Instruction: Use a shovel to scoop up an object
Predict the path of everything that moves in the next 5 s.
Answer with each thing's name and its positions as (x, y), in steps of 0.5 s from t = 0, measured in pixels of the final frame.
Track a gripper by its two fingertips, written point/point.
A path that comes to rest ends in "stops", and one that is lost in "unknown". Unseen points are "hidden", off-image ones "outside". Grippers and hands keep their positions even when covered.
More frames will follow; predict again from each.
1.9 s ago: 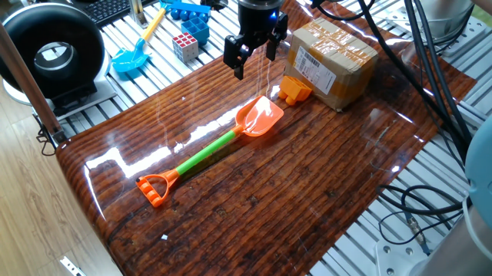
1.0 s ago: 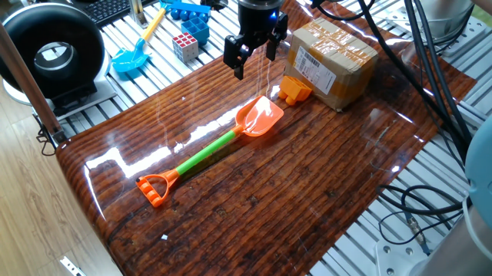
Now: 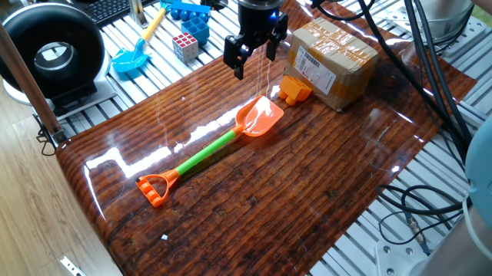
gripper: (239, 78)/(268, 62) (258, 78)/(258, 78) (268, 85)/(269, 85) (270, 85)/(270, 85) (256, 78)/(257, 78) (242, 78)/(243, 77) (239, 78)/(239, 77) (235, 80)/(235, 80) (236, 81)/(236, 81) (239, 84)/(236, 77) (238, 83)/(233, 76)

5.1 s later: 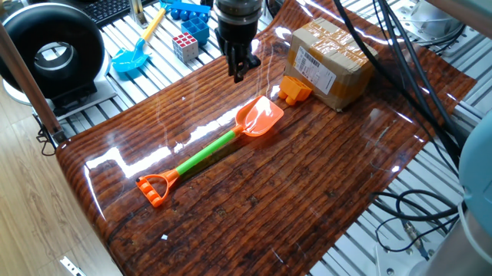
gripper: (238, 83)/(232, 75) (237, 88)/(227, 78) (233, 98)/(221, 84) (226, 110)/(217, 97) (223, 122)/(214, 109) (223, 130)/(215, 116) (226, 132)/(218, 118) (232, 130)/(224, 117) (235, 129)/(227, 115) (239, 132)/(228, 115) (234, 135)/(221, 116)

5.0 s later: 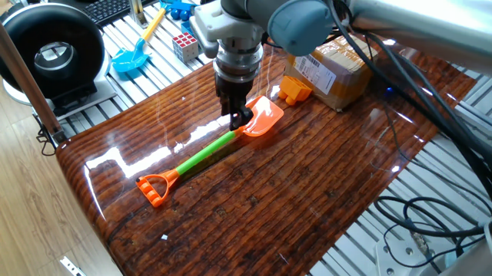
gripper: (233, 130)/(225, 116) (238, 130)/(228, 113) (239, 133)/(226, 115) (232, 135)/(219, 116) (226, 140)/(213, 121) (224, 148)/(212, 129) (225, 152)/(213, 132) (226, 154)/(215, 134) (225, 156)/(214, 136) stops

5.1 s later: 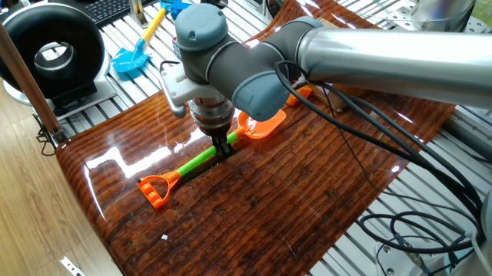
orange toy shovel with green shaft: (213, 151) (213, 151) (213, 151) (213, 151) (213, 151) (213, 151) (213, 151) (199, 112) (203, 110) (204, 111) (211, 111)
gripper: (222, 154)/(216, 144) (220, 151)/(218, 147) (218, 147)/(218, 147) (214, 143)/(214, 143) (209, 132)/(209, 132) (203, 121)/(203, 120) (203, 114)/(203, 114) (207, 112)/(206, 112) (213, 114)/(212, 114) (218, 115)/(217, 115) (222, 114)/(221, 114)

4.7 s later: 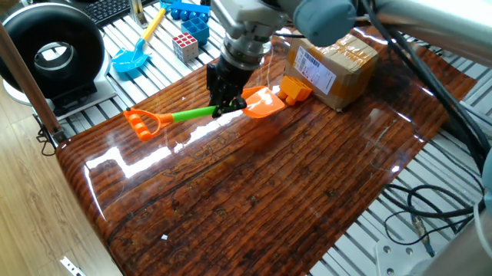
orange toy shovel with green shaft: (207, 111) (214, 110) (217, 108) (219, 107) (220, 107) (220, 107) (220, 107) (221, 110) (222, 112) (224, 110) (228, 107)
gripper: (218, 115)/(218, 115) (222, 114)/(222, 114) (224, 113)/(224, 113) (226, 111)/(226, 111) (227, 113)/(226, 113) (227, 115)/(227, 115) (229, 116)/(229, 116) (233, 116)/(233, 116) (234, 113)/(234, 113) stops

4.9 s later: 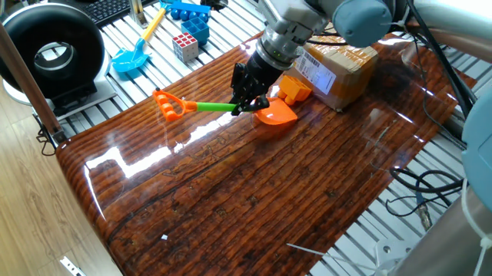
orange toy shovel with green shaft: (227, 107) (231, 107) (236, 107) (239, 108) (239, 108) (239, 108) (242, 108) (247, 108) (250, 105) (260, 99) (261, 98)
orange toy building block: (294, 90) (295, 90) (295, 90) (295, 90) (295, 90) (295, 90) (296, 90) (296, 91) (299, 94) (312, 98) (312, 98)
gripper: (231, 113)/(230, 112) (235, 111)/(235, 111) (242, 111)/(242, 110) (246, 111)/(246, 111) (248, 113)/(248, 112) (251, 111)/(251, 111) (246, 112)/(246, 112) (248, 112)/(248, 112) (250, 111)/(250, 111) (255, 105)/(255, 105) (260, 100)/(260, 99)

